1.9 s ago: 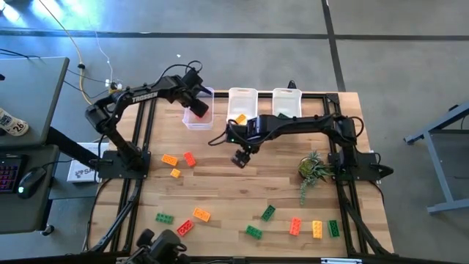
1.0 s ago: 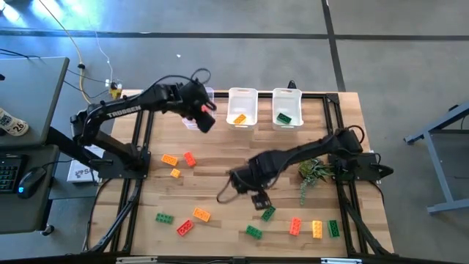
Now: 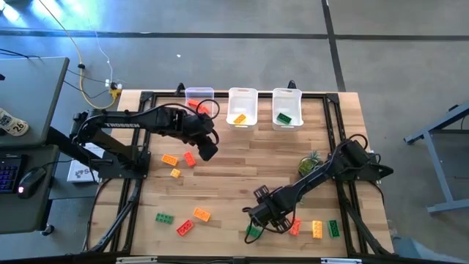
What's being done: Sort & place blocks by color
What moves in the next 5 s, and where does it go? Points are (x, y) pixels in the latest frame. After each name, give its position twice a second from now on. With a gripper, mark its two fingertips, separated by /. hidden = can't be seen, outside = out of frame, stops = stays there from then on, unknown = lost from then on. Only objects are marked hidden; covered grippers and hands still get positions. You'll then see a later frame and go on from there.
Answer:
green brick: hidden hidden hidden hidden (267, 115) (280, 111) (283, 114) (284, 112) stops
robot's left gripper: (208, 139)/(212, 144) (208, 137)/(211, 141) (207, 129)/(210, 134) (203, 116)/(207, 121) (203, 114)/(207, 119) (205, 125)/(210, 128) (201, 144)/(206, 145) (186, 154)/(192, 155) (173, 148)/(177, 152) (167, 142)/(170, 151) (172, 144)/(172, 154)
robot's right gripper: (272, 219)/(265, 208) (272, 216)/(268, 208) (268, 205)/(267, 200) (261, 160)/(262, 155) (271, 117)/(275, 114) (283, 111)/(287, 108) (287, 114)/(291, 110) (286, 114)/(291, 107) (287, 111)/(292, 105) (285, 111)/(291, 106) (283, 109)/(289, 105)

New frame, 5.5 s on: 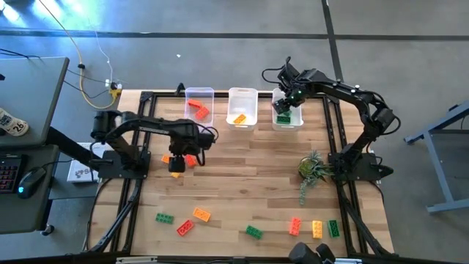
long yellow-orange brick: (169, 159) (169, 159) (169, 159) (169, 159) (170, 159) (173, 158) (188, 145) (221, 115) (235, 104) (236, 107) (237, 110)
robot's left gripper: (174, 151)/(173, 161) (173, 153)/(172, 163) (165, 154)/(164, 164) (170, 153)/(169, 163) (170, 155)/(169, 163) (172, 155)/(172, 160) (179, 149)/(180, 154) (217, 120)/(220, 124) (235, 99)/(239, 102) (237, 106)/(241, 108) (233, 102)/(239, 106)
robot's right gripper: (282, 110)/(289, 106) (282, 110)/(289, 106) (281, 111)/(288, 107) (280, 110)/(288, 107) (280, 110)/(288, 107) (280, 111)/(287, 107) (279, 113)/(285, 109) (277, 112)/(282, 106) (271, 105)/(276, 99) (270, 105)/(276, 102) (262, 123)/(268, 120)

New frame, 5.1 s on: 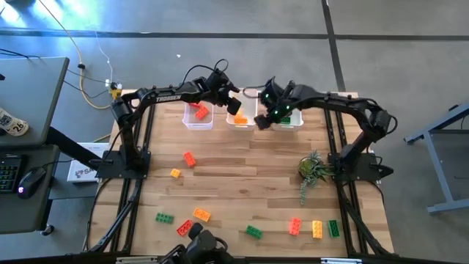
robot's left gripper: (233, 101)/(239, 106) (236, 104)/(241, 109) (229, 100)/(233, 107) (218, 101)/(222, 109) (190, 115)/(196, 124) (185, 126)/(191, 136) stops
robot's right gripper: (260, 127)/(266, 124) (252, 154)/(259, 150) (254, 178)/(261, 173) (258, 193)/(265, 187) (250, 206)/(255, 197) (244, 215)/(246, 205) (244, 223)/(247, 212) (250, 232)/(253, 220) (252, 237)/(255, 225) stops

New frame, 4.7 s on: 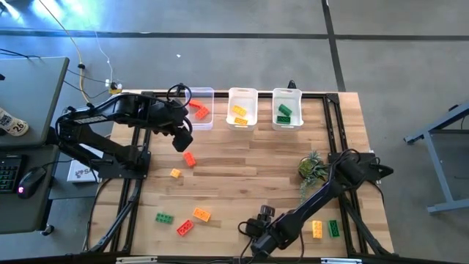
robot's left gripper: (183, 125)/(190, 134) (183, 125)/(189, 134) (182, 125)/(189, 134) (182, 125)/(188, 134) (182, 125)/(188, 134) (183, 124)/(189, 133) (179, 134)/(188, 139) (173, 153)/(183, 156) (170, 165)/(180, 167) (170, 169)/(180, 171) (169, 170)/(179, 173)
robot's right gripper: (253, 237)/(255, 226) (254, 232)/(256, 226) (254, 215)/(256, 209) (253, 174)/(255, 169) (265, 125)/(268, 120) (285, 98)/(289, 95) (286, 102)/(289, 99) (286, 105)/(289, 100) stops

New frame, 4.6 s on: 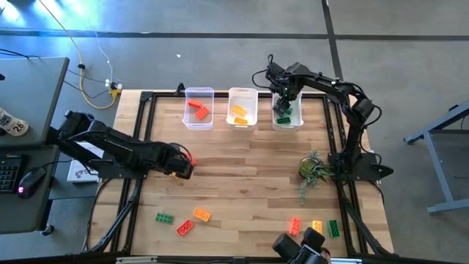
small square yellow-orange brick: (175, 173) (175, 173) hidden hidden hidden hidden (213, 115) (222, 109) (231, 110) (234, 112) (233, 114)
robot's left gripper: (171, 169)/(180, 172) (168, 170)/(177, 173) (168, 169)/(175, 172) (170, 160)/(176, 165) (171, 161)/(176, 165) (180, 152)/(183, 156) (210, 123)/(212, 127) (223, 106)/(226, 110) (238, 111)/(241, 114) (235, 109)/(239, 114) (228, 102)/(232, 109)
robot's right gripper: (285, 106)/(290, 99) (284, 106)/(289, 99) (283, 106)/(289, 101) (279, 109)/(286, 104) (276, 113)/(283, 108) (276, 111)/(281, 109) (270, 109)/(274, 106) (263, 93)/(267, 91) (263, 81)/(267, 78) (262, 87)/(266, 85) (264, 115)/(268, 112)

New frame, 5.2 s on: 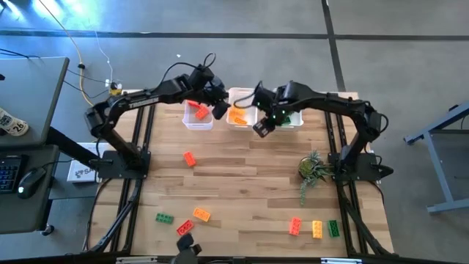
robot's left gripper: (226, 99)/(230, 106) (222, 100)/(226, 107) (225, 106)/(229, 113) (225, 121)/(230, 128) (224, 125)/(228, 133) (225, 125)/(228, 134) (225, 125)/(228, 134) (223, 126)/(227, 135) (223, 126)/(227, 135) (225, 131)/(227, 140) (221, 131)/(224, 139)
robot's right gripper: (267, 128)/(270, 125) (272, 161)/(276, 158) (291, 183)/(295, 179) (305, 208)/(310, 204) (302, 219)/(309, 217) (292, 226)/(304, 225) (289, 233)/(300, 232) (292, 234)/(302, 233) (293, 233)/(299, 232) (275, 222)/(280, 222) (252, 195)/(257, 193)

